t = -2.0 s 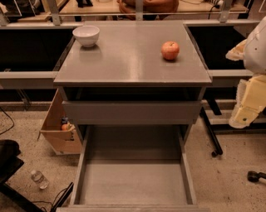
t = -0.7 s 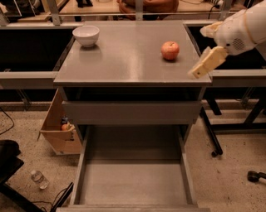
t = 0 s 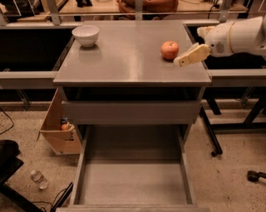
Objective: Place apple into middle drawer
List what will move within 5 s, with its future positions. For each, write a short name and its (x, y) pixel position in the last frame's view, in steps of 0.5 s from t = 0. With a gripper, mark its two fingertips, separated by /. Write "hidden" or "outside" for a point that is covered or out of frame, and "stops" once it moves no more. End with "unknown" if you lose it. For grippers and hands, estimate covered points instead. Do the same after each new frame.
red apple: (170, 51) (170, 51) (170, 51) (170, 51) (170, 51) (169, 51) (167, 51) (164, 51) (164, 51) (166, 49) (175, 41)
robot gripper with tan fingers: (175, 63)/(198, 31) (171, 57)/(196, 28) (166, 51)/(194, 26) (161, 48)/(191, 26) (158, 49)/(187, 30) (156, 50)/(181, 36) (155, 51)/(171, 43) (153, 51)/(165, 45) (153, 51)/(165, 45) (156, 49)/(168, 42) (163, 41)/(176, 34)

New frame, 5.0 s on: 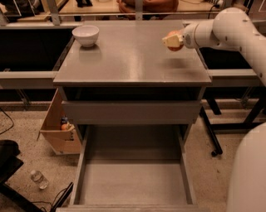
red apple: (175, 41) (193, 39) (205, 64) (211, 87) (209, 98) (200, 114) (180, 140) (167, 148) (162, 151) (150, 154) (138, 157)
robot gripper with tan fingers: (163, 41)/(176, 34) (180, 40)/(193, 30) (191, 67)/(203, 54) (196, 91)/(209, 77) (194, 102)/(209, 88) (187, 117)/(202, 104) (168, 142)/(182, 131) (156, 150)/(170, 140) (152, 152)/(166, 142) (140, 157)/(153, 145) (129, 162)/(139, 148)

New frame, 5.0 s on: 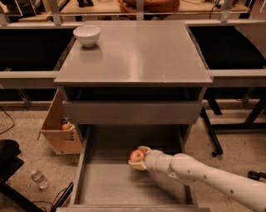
red apple: (138, 157) (132, 159) (130, 159) (129, 159) (131, 164) (134, 169) (137, 170) (142, 169) (145, 169) (148, 168) (148, 168)
robot gripper with tan fingers: (129, 162)/(139, 148) (124, 165)/(132, 150) (122, 166)/(129, 151) (122, 166)/(129, 150) (122, 171)/(133, 147) (122, 177)/(136, 143) (121, 177)/(134, 142) (126, 183)/(135, 143) (135, 188)/(138, 144) (143, 188)/(142, 140) (151, 180)/(148, 128)

